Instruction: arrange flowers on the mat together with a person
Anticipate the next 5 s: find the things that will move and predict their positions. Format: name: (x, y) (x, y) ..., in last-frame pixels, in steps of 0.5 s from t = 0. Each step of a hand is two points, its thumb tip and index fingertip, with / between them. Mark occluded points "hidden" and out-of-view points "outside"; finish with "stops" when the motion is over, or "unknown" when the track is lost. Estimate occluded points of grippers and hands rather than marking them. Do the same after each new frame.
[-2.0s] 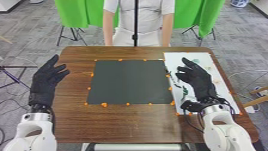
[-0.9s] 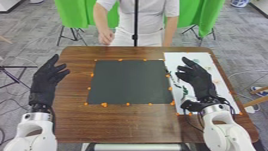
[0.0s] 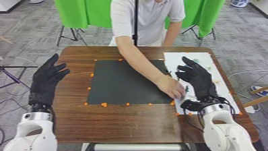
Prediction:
green leafy sprig: (184, 93) (179, 96) (131, 71) (108, 83) (104, 90) stops
right robot hand: (176, 73)/(183, 57) (176, 73)/(183, 57) (176, 74)/(182, 58) (175, 74)/(182, 58) (175, 74)/(182, 58) (175, 73)/(182, 57) (175, 73)/(183, 57) (178, 74)/(185, 57) (193, 78)/(197, 57) (215, 88)/(220, 70) (223, 101)/(231, 95)
person's hand: (180, 94)/(185, 93) (176, 95)/(180, 93) (125, 69)/(130, 66) (109, 77)/(109, 79) (108, 84)/(105, 86) (112, 86)/(106, 91) (117, 87)/(108, 96) (110, 57)/(101, 63) outside outside outside

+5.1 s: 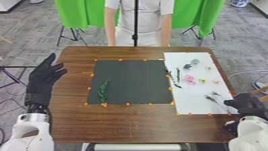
branching sprig with buds: (217, 102) (217, 102) (216, 102) (196, 91) (168, 77) (135, 76) (126, 88) (125, 93) (124, 95) stops
left robot hand: (67, 70)/(54, 54) (67, 70)/(54, 53) (67, 71)/(54, 54) (64, 70)/(51, 53) (61, 70)/(48, 52) (60, 67)/(47, 49) (62, 66)/(48, 48) (64, 66)/(51, 48) (66, 65)/(54, 47) (67, 65)/(56, 47) (64, 67)/(53, 49)
right robot hand: (224, 102)/(233, 98) (220, 105)/(228, 102) (219, 104)/(224, 103) (199, 93)/(203, 92) (172, 79)/(176, 76) (138, 76)/(142, 74) (128, 87)/(130, 84) (126, 92)/(127, 88) (123, 92)/(124, 88) (117, 88)/(121, 80) (122, 76)/(126, 65)

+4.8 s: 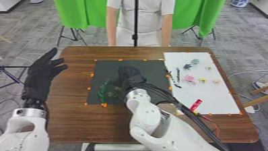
dark forked sprig: (174, 78) (174, 78) (174, 78) (174, 78) (174, 78) (171, 80) (153, 90) (150, 90) stops
left robot hand: (67, 66)/(56, 48) (59, 69)/(47, 51) (58, 71)/(44, 52) (61, 76)/(46, 59) (61, 77)/(46, 59) (62, 77)/(48, 59) (63, 75)/(49, 58) (63, 75)/(49, 58) (63, 76)/(48, 58) stops
right robot hand: (110, 83)/(119, 70) (146, 64)/(140, 53) (179, 65)/(179, 51) (178, 78)/(188, 60) (178, 76)/(189, 58) (177, 71)/(187, 53) (178, 72)/(188, 54) (185, 76)/(194, 58) (190, 77)/(198, 61) (191, 74)/(196, 62) (189, 74)/(192, 64)
person's hand: outside outside outside (121, 42)/(120, 45) (154, 69)/(158, 66) (162, 75)/(165, 75) (146, 81)/(149, 81) (141, 80)/(143, 80) (136, 66)/(132, 68) outside outside

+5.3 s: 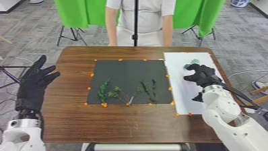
pink flower: (190, 79) (190, 79) (187, 76) (172, 73) (118, 75) (84, 85) (89, 90) (92, 94) stops
left robot hand: (60, 73)/(45, 55) (59, 73)/(44, 55) (59, 70)/(44, 52) (60, 66)/(45, 46) (73, 47)/(58, 24) (91, 28)/(77, 2) (90, 27)/(76, 1) (86, 29)/(72, 3) (69, 42)/(53, 19) (51, 55)/(34, 34) (56, 64)/(40, 46)
right robot hand: (184, 78)/(187, 68) (185, 82)/(187, 75) (183, 79)/(184, 73) (170, 75)/(169, 70) (117, 76)/(114, 70) (83, 86)/(78, 78) (85, 88)/(79, 78) (89, 86)/(83, 75) (102, 71)/(99, 62) (115, 56)/(116, 48) (143, 65)/(146, 53)

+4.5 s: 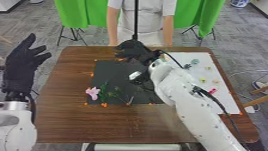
small yellow flower: (202, 80) hidden hidden hidden hidden hidden (106, 75) stops
left robot hand: (51, 55)/(34, 34) (56, 64)/(40, 46) (60, 74)/(45, 58) (59, 77)/(43, 60) stops
right robot hand: (115, 56)/(116, 48) (143, 65)/(146, 53) (170, 74)/(176, 57) (176, 77)/(184, 60) (176, 77)/(183, 60) (175, 77)/(182, 60) (174, 77)/(181, 61) (173, 77)/(180, 60) (177, 78)/(183, 60) (199, 68)/(204, 56) (218, 65)/(224, 58)
person's hand: outside outside (116, 46)/(111, 48) (127, 50)/(126, 53) (178, 57)/(180, 68) (159, 64)/(160, 73) (119, 71)/(119, 76) (105, 55)/(102, 58) outside outside outside

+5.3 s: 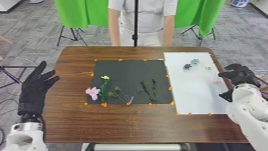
small peach flower: (216, 81) (216, 81) hidden hidden hidden hidden hidden hidden hidden hidden (114, 89)
left robot hand: (59, 78)/(45, 61) (62, 78)/(47, 61) (60, 76)/(46, 60) (59, 75)/(44, 59) (55, 76)/(39, 59) (55, 76)/(38, 59) (57, 74)/(41, 58) (57, 74)/(42, 57) (58, 75)/(42, 58) (57, 75)/(42, 59) (56, 76)/(40, 60)
right robot hand: (218, 75)/(225, 68) (215, 80)/(220, 73) (215, 81)/(219, 75) (216, 81)/(217, 76) (177, 74)/(175, 69) (125, 74)/(121, 68) (106, 83)/(102, 77) (108, 87)/(105, 82) (110, 89)/(106, 85) (106, 88)/(103, 82) (103, 72)/(102, 60)

